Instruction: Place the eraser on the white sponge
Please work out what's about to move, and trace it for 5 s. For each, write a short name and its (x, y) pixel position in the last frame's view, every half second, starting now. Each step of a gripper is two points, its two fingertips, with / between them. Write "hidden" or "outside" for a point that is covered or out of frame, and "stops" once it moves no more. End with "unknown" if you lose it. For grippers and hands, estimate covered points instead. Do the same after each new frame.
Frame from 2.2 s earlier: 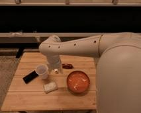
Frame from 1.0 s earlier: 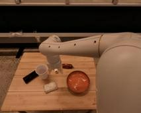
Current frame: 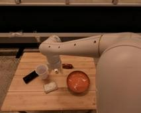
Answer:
robot's right gripper: (50, 76)/(63, 74) (50, 75)/(63, 74) (42, 73)/(55, 68) (30, 76)/(41, 66) (25, 81)/(33, 69) (25, 83)/(31, 72) (26, 84)/(30, 73) (27, 84)/(29, 74) (27, 86)/(29, 76) (27, 85)/(28, 74) (27, 85)/(29, 74)

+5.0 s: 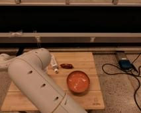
black eraser: hidden hidden hidden (30, 73) (32, 79) (36, 84) (43, 84) (47, 82) (48, 83) (49, 84) (50, 84)
translucent plastic cup: (42, 72) (42, 72) hidden hidden hidden (43, 71) (43, 71) (44, 70) stops
robot's right gripper: (27, 85)/(29, 74) (28, 82)/(29, 77) (28, 78)/(28, 78) (25, 78)/(26, 77) (24, 81)/(25, 80) (32, 86)/(32, 85) (38, 85)/(39, 84) (42, 83)/(42, 82) (43, 85)/(44, 83) (41, 91)/(47, 81) (41, 92)/(48, 79)

